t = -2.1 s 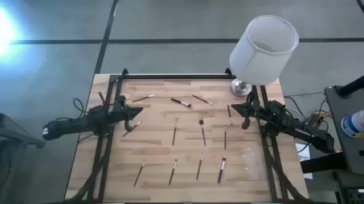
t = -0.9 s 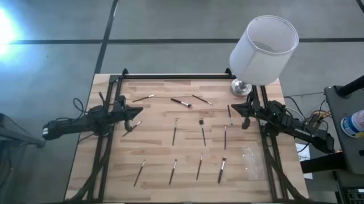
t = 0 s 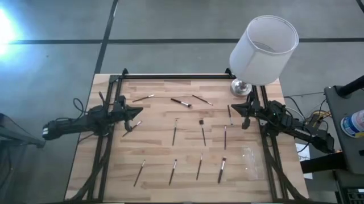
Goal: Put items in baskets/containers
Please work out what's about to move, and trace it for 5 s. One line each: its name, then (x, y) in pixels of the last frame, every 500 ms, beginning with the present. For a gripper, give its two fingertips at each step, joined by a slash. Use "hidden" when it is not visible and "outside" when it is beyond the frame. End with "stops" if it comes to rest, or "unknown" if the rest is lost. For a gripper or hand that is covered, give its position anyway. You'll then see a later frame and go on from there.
robot's left gripper: (143, 110)/(143, 110) (143, 110)/(143, 110) (143, 110)/(143, 110) (143, 108)/(143, 108) (145, 114)/(145, 114) (147, 117)/(147, 117) stops
robot's right gripper: (231, 106)/(231, 106) (231, 106)/(231, 106) (233, 103)/(233, 103) (228, 106)/(228, 106) (223, 118)/(223, 118) (224, 132)/(226, 131) (226, 129)/(231, 128) (225, 124)/(229, 124) (224, 126)/(227, 126) (224, 126)/(226, 126) (223, 127)/(223, 127)

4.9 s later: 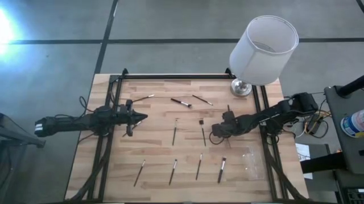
thin black makeup brush: (227, 137) (228, 138) (231, 151) (246, 164) (245, 161) (237, 149) (232, 138) (220, 127) (231, 127) (241, 138) (246, 149)
robot's right gripper: (223, 126)/(223, 126) (222, 125)/(222, 125) (222, 135)/(222, 135) (238, 154)/(238, 154) (238, 158)/(238, 158) (234, 136)/(234, 135) (227, 140)/(227, 140) (217, 122)/(217, 122) (231, 125)/(231, 125) (242, 140)/(242, 140) (244, 142)/(244, 142)

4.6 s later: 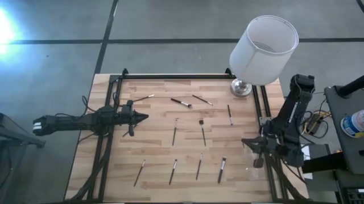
thin black makeup brush: (242, 141) (247, 151) (251, 162) (250, 169) (251, 169) (253, 171) (256, 175) stops
robot's right gripper: (241, 140)/(241, 140) (245, 144)/(245, 143) (251, 165)/(251, 165) (249, 169)/(249, 169) (249, 170)/(249, 168) (249, 170)/(248, 167) (234, 147)/(234, 147) (212, 140)/(212, 139) (202, 154)/(203, 153) stops

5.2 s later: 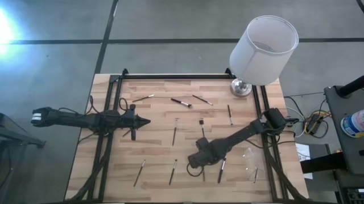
long slim makeup brush: (204, 168) (209, 166) (222, 168) (235, 171) (249, 173) (252, 169) (251, 168) (251, 168) (253, 170) stops
robot's left gripper: (150, 122)/(150, 122) (150, 122)/(150, 122) (150, 122)/(150, 122) (150, 122)/(150, 122) (150, 122)/(150, 122) (150, 122)/(150, 122) (150, 122)/(150, 122) (150, 122)/(150, 122) (150, 123)/(150, 123) (149, 132)/(149, 132) (150, 132)/(150, 132)
robot's right gripper: (201, 157)/(203, 156) (203, 157)/(203, 157) (198, 155)/(198, 155) (212, 161)/(212, 161) (237, 160)/(237, 160) (247, 162)/(247, 162) (246, 162)/(246, 162) (247, 164)/(248, 163) (249, 166)/(250, 164) (250, 168)/(252, 166) (243, 170)/(247, 165)

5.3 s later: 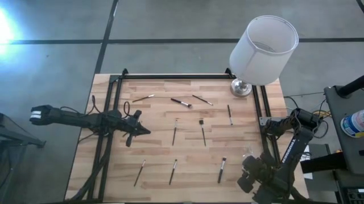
robot's right gripper: (243, 170)/(250, 164) (248, 167)/(256, 162) (249, 164)/(252, 162) (246, 165)/(247, 165) (249, 170)/(250, 168) (250, 172)/(253, 168) (252, 159)/(252, 159) (244, 168)/(244, 168) (248, 177)/(248, 177) (222, 155)/(222, 155) (194, 150)/(194, 149)

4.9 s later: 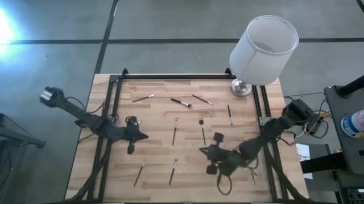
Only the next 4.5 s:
silver-tipped makeup brush: (132, 129) (132, 129) (132, 129) (132, 129) (131, 129) (130, 130) (129, 130) (135, 130) (151, 130) (163, 131)
robot's left gripper: (147, 137)/(147, 137) (142, 120)/(142, 120) (141, 117)/(142, 118) (140, 119)/(142, 121) (142, 120)/(142, 120) (140, 121)/(140, 121) (139, 122)/(140, 124) (138, 123)/(138, 123) (153, 124)/(153, 124) (168, 126)/(168, 126)
robot's right gripper: (199, 149)/(199, 149) (190, 140)/(190, 140) (191, 142)/(191, 142) (190, 142)/(190, 142) (190, 142)/(190, 142) (190, 142)/(190, 142) (190, 142)/(190, 142) (190, 142)/(190, 142) (192, 142)/(192, 142) (192, 140)/(192, 139)

